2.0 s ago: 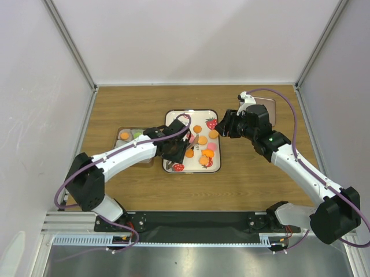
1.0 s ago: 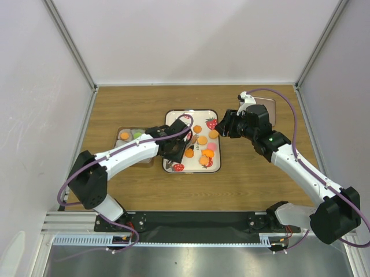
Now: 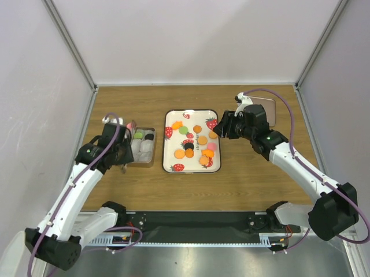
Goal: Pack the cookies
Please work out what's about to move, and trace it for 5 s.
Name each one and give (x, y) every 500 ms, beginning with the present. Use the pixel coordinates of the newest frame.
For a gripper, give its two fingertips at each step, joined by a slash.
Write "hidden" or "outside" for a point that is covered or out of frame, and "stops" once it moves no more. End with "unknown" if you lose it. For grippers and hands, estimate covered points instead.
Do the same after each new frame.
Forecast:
metal tongs: (127, 148) (121, 158) (120, 161) (120, 161) (120, 158) (146, 151) (166, 162) (168, 167) (168, 168) (168, 169) (167, 162)
pink round cookie: (129, 126) hidden hidden (123, 148) (123, 148) hidden hidden (123, 148) stops
robot's left gripper: (125, 158)/(132, 157) (120, 169)/(126, 167) (119, 171)/(124, 168) (119, 170)/(126, 167) (119, 169)/(126, 166) (148, 159)/(157, 160) (160, 172)/(168, 174) (161, 174)/(170, 177) (160, 175)/(169, 177) (161, 176)/(169, 179) (161, 169)/(168, 171)

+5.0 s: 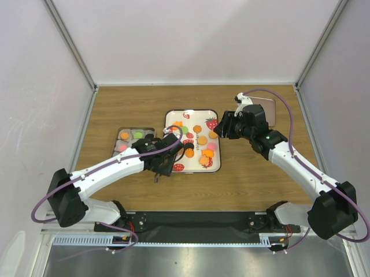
metal tongs: (168, 163) (149, 151) (129, 154) (131, 158) (131, 158) (132, 154) (164, 162) (178, 167) (179, 168) (180, 168) (177, 166)
orange round cookie: hidden (156, 132) (131, 137) (134, 142) stops
robot's left gripper: (161, 171)/(168, 173) (137, 155)/(144, 155) (126, 165)/(132, 164) (128, 168)/(134, 166) (127, 168)/(135, 166) (127, 167)/(135, 165) (162, 168)/(171, 169) (170, 173)/(179, 176) (172, 174)/(181, 177) (173, 174)/(180, 177) (170, 173)/(176, 175)

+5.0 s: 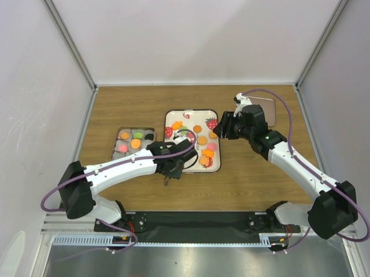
metal tongs: (176, 166) (149, 155) (138, 160) (140, 160) (139, 162) (138, 163) (139, 159) (161, 148) (177, 155) (181, 158) (179, 160)
dark orange swirl cookie: hidden hidden (143, 141) (144, 142) (144, 143) (143, 145) (147, 148) hidden hidden hidden hidden
robot's left gripper: (170, 173)/(176, 175) (146, 161)/(152, 161) (134, 168)/(141, 168) (137, 167)/(143, 167) (135, 170)/(142, 169) (134, 171)/(142, 171) (134, 170)/(143, 169) (153, 156)/(162, 157) (170, 161)/(179, 163) (173, 165)/(182, 168) (172, 168)/(179, 170)

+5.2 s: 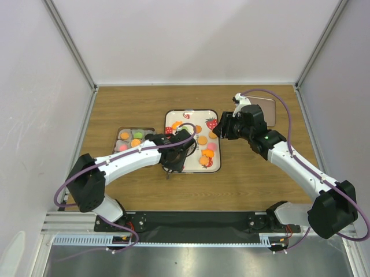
metal tongs: (179, 161) (162, 157) (131, 161) (122, 167) (119, 170) (118, 171) (118, 171) (118, 171) (118, 168) (144, 157) (184, 163)
robot's left gripper: (172, 168)/(178, 170) (159, 162)/(166, 163) (128, 170)/(135, 169) (120, 176)/(126, 174) (117, 180)/(124, 177) (116, 180)/(123, 178) (116, 181)/(123, 177) (115, 181)/(124, 177) (116, 180)/(124, 177) (136, 164)/(144, 163) (180, 170)/(189, 172)
robot's right gripper: (213, 130)/(222, 130) (213, 130)/(222, 130) (212, 132)/(220, 131) (210, 134)/(218, 133) (210, 135)/(218, 134) (210, 135)/(218, 134) (209, 136)/(217, 135) (209, 136)/(217, 135) (209, 136)/(216, 136) (209, 135)/(217, 134) (218, 130)/(226, 130)

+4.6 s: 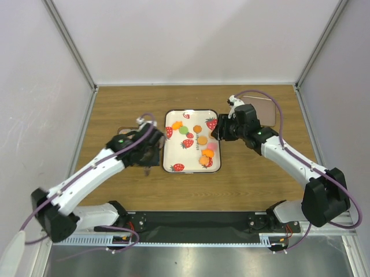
metal tongs: (155, 154) (195, 167) (194, 171) (194, 173) (194, 174) (192, 173) (190, 172) (173, 161) (145, 163) (128, 170) (129, 171)
robot's left gripper: (149, 162)/(157, 162) (185, 174)/(194, 177) (187, 177)/(196, 180) (185, 178)/(194, 182) (185, 179)/(194, 183) (185, 179)/(193, 183) (183, 179)/(189, 181) (174, 170)/(180, 173) (136, 169)/(143, 169) (124, 180)/(131, 179) (126, 179)/(133, 178)
robot's right gripper: (212, 134)/(220, 133) (218, 130)/(227, 130) (219, 129)/(227, 129) (218, 129)/(227, 129) (218, 129)/(227, 129) (218, 129)/(226, 129) (218, 129)/(226, 130) (218, 129)/(226, 129) (217, 130)/(225, 130) (216, 131)/(224, 131) (214, 132)/(223, 132)

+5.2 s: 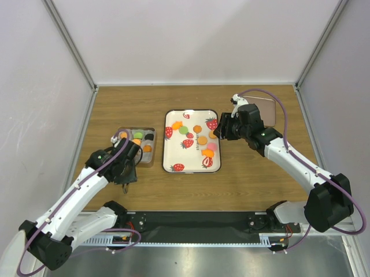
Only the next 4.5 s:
metal tongs: (129, 173) (129, 174) (129, 174) (140, 166) (158, 152) (181, 150) (190, 143) stops
robot's left gripper: (126, 181)/(133, 180) (126, 182)/(133, 181) (125, 182)/(133, 180) (125, 181)/(133, 179) (148, 159)/(156, 159) (175, 157)/(183, 158) (184, 150)/(192, 152) stops

